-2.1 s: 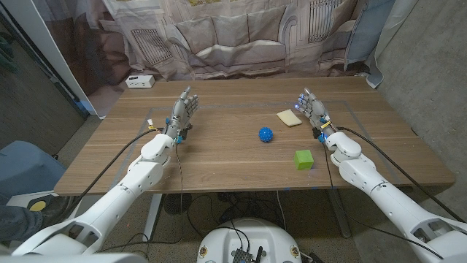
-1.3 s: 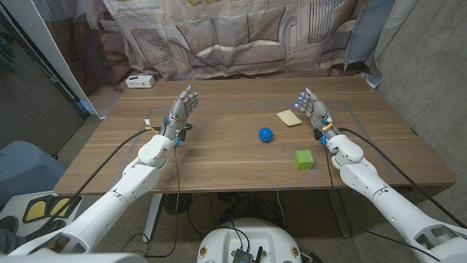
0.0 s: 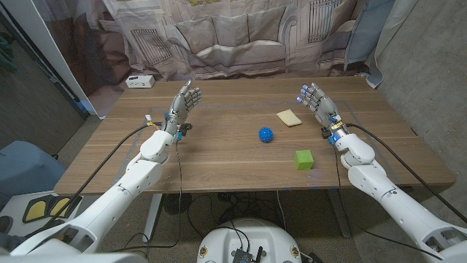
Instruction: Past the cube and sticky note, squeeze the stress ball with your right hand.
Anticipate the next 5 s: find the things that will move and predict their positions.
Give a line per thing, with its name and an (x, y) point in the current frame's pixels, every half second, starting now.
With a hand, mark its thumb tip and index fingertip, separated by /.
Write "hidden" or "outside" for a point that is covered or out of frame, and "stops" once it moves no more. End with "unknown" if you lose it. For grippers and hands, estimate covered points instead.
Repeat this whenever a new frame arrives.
right robot hand: (313, 83)/(304, 86) (311, 83)/(302, 83) (301, 84)/(299, 81) (298, 85)/(298, 82) (301, 89)/(300, 83) (297, 94)/(298, 84) (293, 97)/(296, 85) (287, 102)/(292, 86) (282, 107)/(287, 88) (278, 111)/(283, 90) (274, 114)/(279, 92)

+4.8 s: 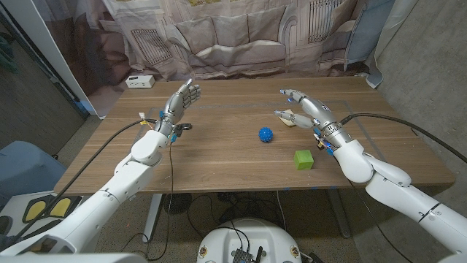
right robot hand: (275, 113)/(281, 91) (271, 115)/(277, 93) (268, 119)/(273, 96) (266, 121)/(269, 97) (264, 121)/(266, 99) (263, 124)/(263, 102) (263, 126)/(260, 104) (262, 129)/(258, 107) (262, 132)/(256, 110) (263, 136)/(256, 113) (262, 139)/(254, 117)

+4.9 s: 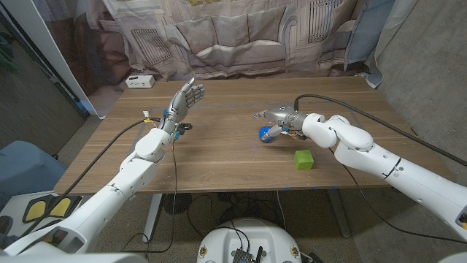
blue spiky stress ball: (266, 134) (266, 134) (266, 134) (266, 134) (266, 134) (266, 134) (265, 134) (264, 133) (265, 130) (266, 126) (267, 121)
right robot hand: (262, 139)/(254, 116) (262, 140)/(253, 119) (262, 141)/(253, 121) (263, 142)/(254, 123) (264, 142)/(255, 125) (265, 142)/(257, 127) (266, 142)/(258, 128) (265, 142)/(258, 127) (264, 138)/(259, 123) (265, 133)/(260, 119) (265, 128)/(261, 114)

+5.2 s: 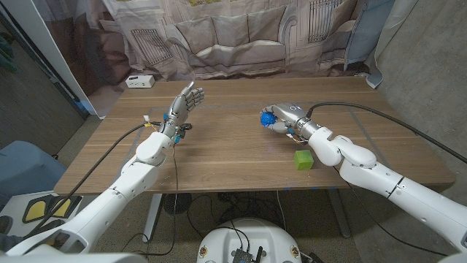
blue spiky stress ball: (268, 119) (270, 110) (273, 102) (276, 99) (278, 98) (280, 97) stops
right robot hand: (266, 126)/(261, 112) (267, 119)/(263, 102) (269, 110)/(266, 93) (277, 107)/(269, 90) (278, 106)/(272, 89) (280, 104)/(274, 89) (280, 104)/(275, 88) stops

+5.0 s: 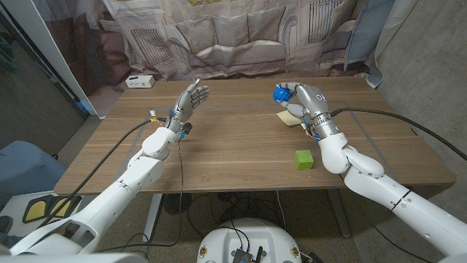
blue spiky stress ball: (282, 94) (284, 94) (287, 92) (289, 91) (290, 91) stops
left robot hand: (199, 79)/(208, 86) (201, 79)/(209, 86) (205, 78)/(212, 85) (207, 77)/(214, 85) (207, 76)/(214, 83) (207, 77)/(213, 85) stops
right robot hand: (281, 102)/(277, 85) (281, 102)/(279, 85) (282, 100)/(282, 83) (283, 99)/(285, 81) (285, 99)/(286, 80) (285, 98)/(287, 79) stops

